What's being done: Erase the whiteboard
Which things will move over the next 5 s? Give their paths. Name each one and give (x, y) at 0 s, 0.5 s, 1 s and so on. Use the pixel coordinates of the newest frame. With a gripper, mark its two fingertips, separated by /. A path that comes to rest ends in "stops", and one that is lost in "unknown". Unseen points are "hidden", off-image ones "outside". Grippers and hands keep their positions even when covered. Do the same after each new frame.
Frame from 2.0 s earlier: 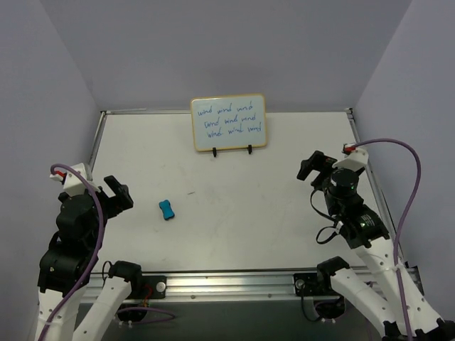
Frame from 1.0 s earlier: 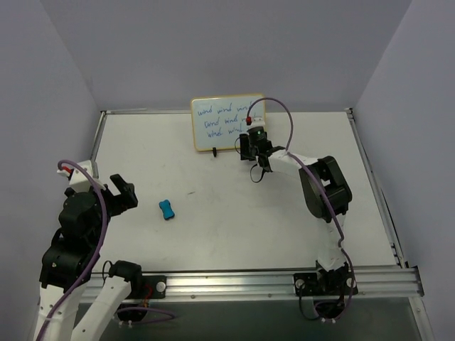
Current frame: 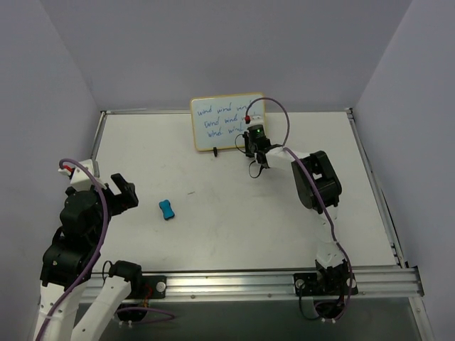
yellow-framed whiteboard: (229, 121) (236, 140) (234, 162) (232, 171) (232, 171) (232, 171) (232, 171) (232, 171) (234, 171) (232, 165) (214, 149)
black wire easel stand: (230, 132) (237, 149) (236, 173) (235, 183) stops
robot's left gripper: (105, 191)/(132, 184) (105, 191)/(133, 184) (123, 184)/(149, 178) (165, 170)/(184, 163) (180, 156)/(195, 154) (192, 150)/(204, 153) (199, 150)/(206, 152) (203, 151)/(206, 152) (207, 152)/(207, 152) (206, 149)/(206, 149) (196, 131)/(197, 131)
robot's right gripper: (249, 149)/(251, 148) (256, 166)/(259, 166) (256, 198)/(259, 197) (252, 191)/(274, 190) (261, 193)/(286, 190) (256, 201)/(280, 195) stops

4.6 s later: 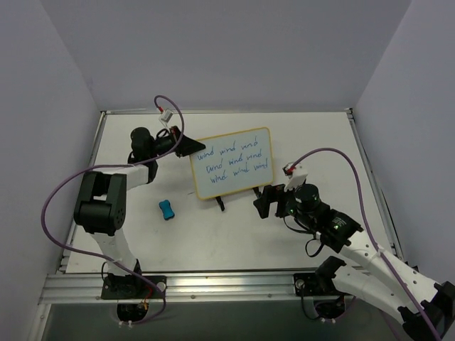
yellow-framed whiteboard: (232, 163) (198, 148) (117, 138) (96, 180) (96, 182) (97, 181) (101, 180) (134, 169) (192, 153) (225, 174) (225, 177)
blue bone-shaped eraser: (166, 210) (166, 210) (166, 210) (166, 210) hidden hidden hidden hidden (241, 160) (203, 183) (194, 181)
robot's left gripper: (205, 145)/(205, 145) (188, 126)/(188, 126) (90, 132)/(90, 132) (73, 169)/(73, 168) (73, 169)/(73, 169) (76, 168)/(77, 168) (78, 168)/(78, 168) (108, 155)/(108, 155) (156, 139)/(156, 139) (189, 153)/(189, 153) (193, 157)/(193, 157)
robot's right gripper: (254, 202)/(278, 196) (251, 196)/(275, 189) (174, 219)/(196, 202) (157, 212)/(179, 200) (163, 211)/(177, 203) (162, 210)/(172, 203) (165, 209)/(170, 207) (197, 184)/(203, 181) (239, 161)/(245, 158) (206, 184)/(212, 180) (191, 183)/(198, 179)

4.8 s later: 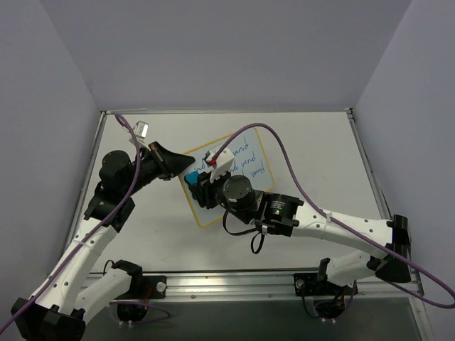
blue bone-shaped eraser: (193, 183) (195, 178) (201, 166) (203, 167) (204, 167) (209, 165) (214, 157) (225, 152) (234, 150) (232, 148) (253, 138)
robot's right gripper: (192, 184)/(198, 181) (195, 178)/(201, 174) (197, 168)/(204, 165) (198, 175)/(204, 173) (182, 190)/(188, 186) (210, 161)/(216, 158) (218, 153)/(224, 150) (220, 150)/(226, 147) (239, 145)/(245, 143) (215, 159)/(221, 157) (258, 134)/(264, 133)

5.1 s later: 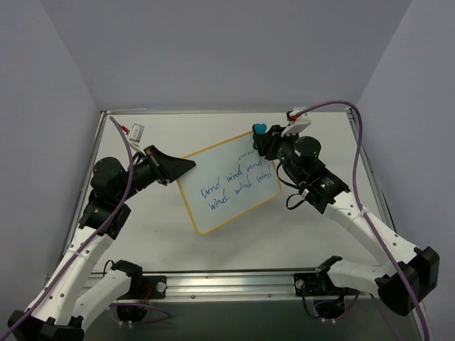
blue bone-shaped eraser: (259, 135) (232, 152) (226, 156) (217, 163) (201, 179) (208, 179) (229, 162) (243, 154) (238, 159) (213, 176) (244, 152)
robot's right gripper: (255, 135)/(261, 135) (227, 154)/(233, 151) (261, 132)/(267, 131) (229, 141)/(235, 139) (192, 188)/(198, 184) (212, 173)/(219, 171) (211, 170)/(218, 167) (221, 161)/(227, 159) (254, 151)/(260, 150) (211, 177)/(216, 173) (249, 149)/(255, 148)

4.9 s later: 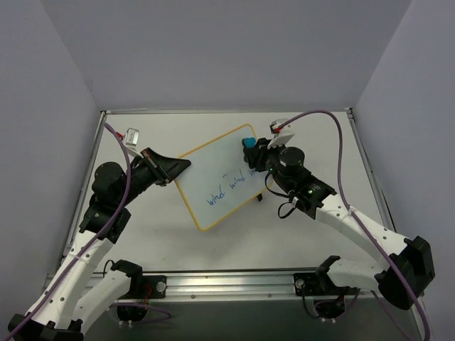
yellow-framed whiteboard: (224, 177) (221, 178) (219, 177) (219, 176) (221, 172) (222, 172) (222, 171) (221, 166) (216, 170) (213, 168) (211, 171)
blue bone-shaped eraser: (249, 148) (216, 173) (227, 172) (254, 160) (237, 164) (255, 154) (205, 194) (232, 172) (222, 179) (208, 181) (236, 168)
robot's left gripper: (189, 160)/(189, 160) (186, 163)/(186, 163) (185, 160)/(185, 160) (185, 160)/(185, 160) (187, 157)/(187, 157) (187, 157)/(187, 157) (186, 156)/(187, 156) (186, 153)/(186, 153) (184, 156)/(184, 156) (182, 156)/(182, 156) (180, 157)/(180, 157)
robot's right gripper: (245, 149)/(251, 148) (205, 182)/(210, 178) (222, 166)/(228, 164) (256, 159)/(262, 158) (222, 174)/(227, 171) (262, 151)/(267, 151) (205, 192)/(210, 188) (221, 176)/(226, 173) (230, 174)/(237, 172) (197, 191)/(203, 188) (237, 168)/(243, 167)

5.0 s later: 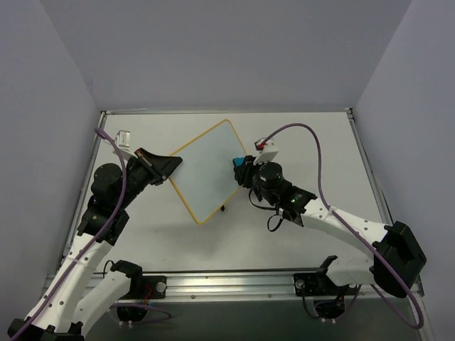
yellow-framed whiteboard: (211, 171) (213, 172) (212, 173) (216, 179) (198, 193) (188, 197) (203, 195) (227, 170) (233, 159) (235, 165) (231, 166)
blue bone-shaped eraser: (239, 167) (176, 195) (221, 171) (278, 160) hidden (318, 163) stops
robot's left gripper: (180, 157)/(180, 157) (181, 159)/(181, 159) (179, 160)/(179, 160) (179, 165)/(179, 165) (166, 179)/(166, 179) (156, 185)/(156, 185) (173, 182)/(173, 182) (197, 157)/(197, 157) (204, 145)/(205, 145) (207, 149)/(207, 150) (204, 150)/(204, 150)
robot's right gripper: (235, 168)/(241, 167) (174, 197)/(179, 193) (225, 168)/(231, 167) (277, 163)/(282, 164) (319, 148)/(324, 150) (317, 161)/(323, 164) (309, 154)/(334, 163) (292, 159)/(317, 163) (303, 166)/(329, 169) (301, 167)/(327, 170) (299, 168)/(325, 170)

